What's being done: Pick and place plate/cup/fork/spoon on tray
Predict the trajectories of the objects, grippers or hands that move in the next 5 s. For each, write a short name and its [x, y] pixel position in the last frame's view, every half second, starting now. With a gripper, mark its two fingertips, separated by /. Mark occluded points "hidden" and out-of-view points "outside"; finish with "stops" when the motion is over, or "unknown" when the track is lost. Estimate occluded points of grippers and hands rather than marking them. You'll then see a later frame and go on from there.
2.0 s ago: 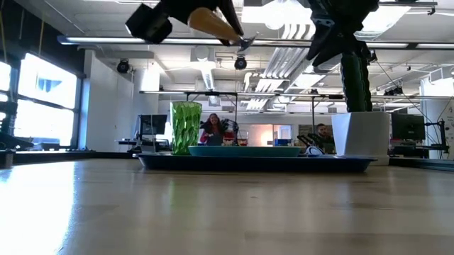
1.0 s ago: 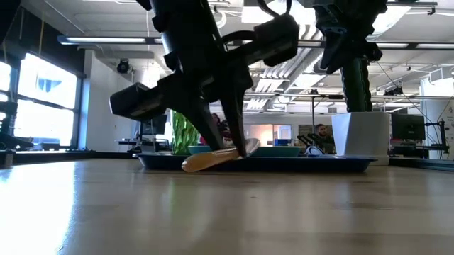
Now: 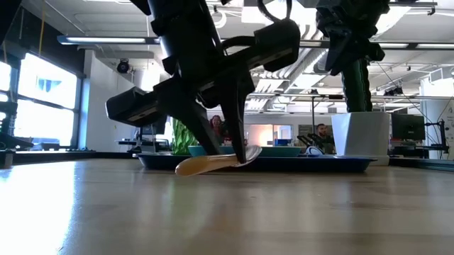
spoon with wooden handle: [216, 161] [223, 158] [223, 161] [209, 175] [195, 190] stops
robot's left gripper: [224, 168]/[236, 163] [233, 165]/[245, 160] [231, 166]/[243, 161] [203, 179]/[216, 176] [200, 188]/[228, 181] [195, 143]/[223, 133] [210, 60]/[228, 44] outside outside outside outside
robot's right gripper: [328, 71]/[332, 75] [333, 71]/[337, 75] [335, 68]/[339, 73] [337, 67]/[341, 72] [339, 68]/[342, 73] [341, 68]/[345, 73] [347, 57]/[351, 63] outside/[307, 9] outside outside outside

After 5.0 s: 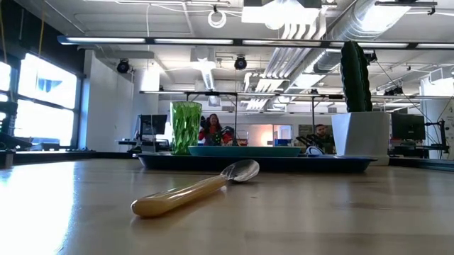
spoon with wooden handle: [195, 190] [195, 190] [195, 190] [195, 190] [195, 190] [195, 190] [195, 190] [195, 190] [197, 191] [237, 191] [267, 189]
robot's right gripper: outside outside/[223, 9] [211, 41]/[224, 51] [225, 71]/[239, 79] [222, 91]/[252, 105] [203, 130]/[235, 143] [200, 159]/[234, 173] [203, 161]/[235, 174] [207, 186]/[240, 197] [250, 199]/[264, 202] [277, 204]/[287, 205]

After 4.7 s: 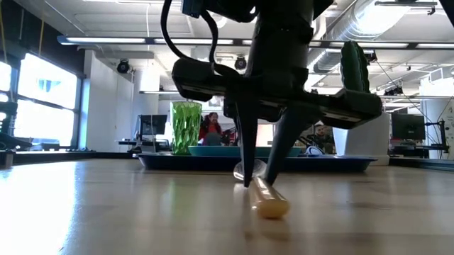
spoon with wooden handle: [262, 191] [270, 188] [277, 185] [283, 183] [284, 183] [285, 183] [285, 183] [281, 178] [277, 174] [276, 151] [276, 123]
robot's right gripper: [267, 203]/[280, 204] [281, 204]/[284, 204] [272, 192]/[274, 193] [262, 163]/[263, 163] [275, 163]/[279, 163] [260, 175]/[292, 176] [269, 187]/[293, 188] [279, 188]/[282, 188] [268, 175]/[271, 175] [253, 140]/[256, 141] [263, 105]/[265, 105]

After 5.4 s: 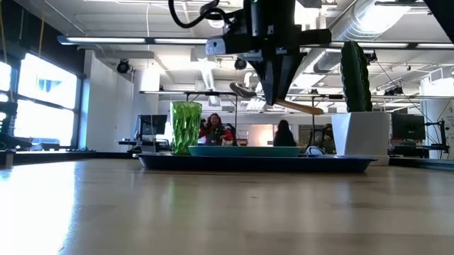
spoon with wooden handle: [277, 101] [268, 88] [268, 78] [273, 68] [279, 58] [320, 68] [330, 91] [322, 123] [316, 151] [316, 157] hidden
robot's left gripper: outside outside outside outside outside outside outside [157, 1]/outside stops
robot's right gripper: [277, 102]/[279, 102] [268, 98]/[269, 97] [268, 78]/[269, 77] [275, 60]/[276, 60] [281, 59]/[282, 59] [327, 69]/[329, 69] [330, 92]/[331, 92] [318, 122]/[319, 122] [309, 152]/[311, 152] [312, 161]/[314, 161] [312, 166]/[314, 166]

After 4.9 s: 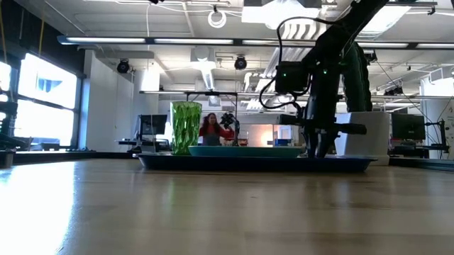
robot's left gripper: [158, 3]/[164, 2] [158, 3]/[164, 2] [158, 3]/[164, 2] [158, 3]/[164, 1] outside [166, 0]/outside stops
robot's right gripper: [312, 165]/[314, 166] [308, 165]/[318, 166] [310, 158]/[320, 160] [307, 138]/[318, 141] [316, 100]/[328, 107] [409, 71]/[427, 81] outside outside outside outside outside

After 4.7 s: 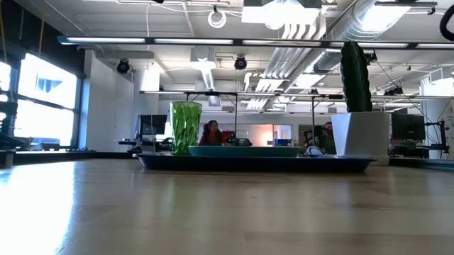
fork with pink handle: hidden hidden hidden hidden hidden hidden hidden hidden [429, 161] [412, 158] [373, 134]
robot's right gripper: outside outside outside outside outside outside outside outside outside [405, 164]/[408, 165] [340, 129]/[342, 129]

